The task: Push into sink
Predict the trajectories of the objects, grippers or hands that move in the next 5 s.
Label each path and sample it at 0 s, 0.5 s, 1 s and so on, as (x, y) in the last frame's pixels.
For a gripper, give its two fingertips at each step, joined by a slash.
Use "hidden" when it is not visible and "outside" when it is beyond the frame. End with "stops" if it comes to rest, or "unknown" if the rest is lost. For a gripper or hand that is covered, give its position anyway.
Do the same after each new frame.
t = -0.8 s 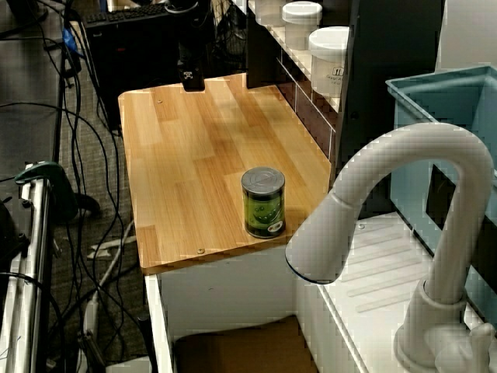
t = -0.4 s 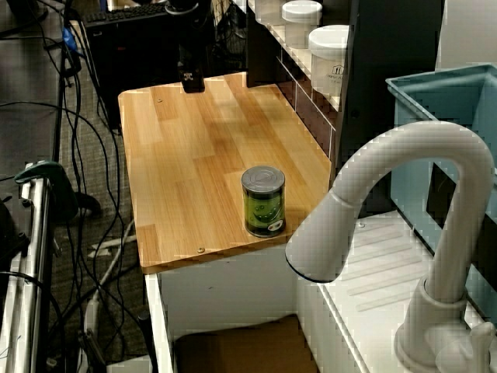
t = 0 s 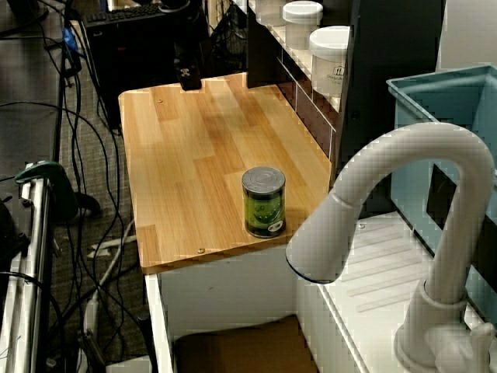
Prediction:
green tin can: (264, 202) (264, 202) (264, 202) (264, 202) (264, 202) (264, 202) (265, 204) (267, 208) (275, 219) (284, 352) (288, 353)
black robot gripper: (189, 89)/(194, 88) (204, 104)/(208, 102) (224, 123)/(228, 121) (229, 138)/(234, 137) (238, 149)/(242, 148) (247, 164)/(252, 163) (246, 185)/(251, 184) (245, 204)/(250, 203) (246, 215)/(251, 214) (240, 211)/(245, 209) (231, 225)/(237, 223)

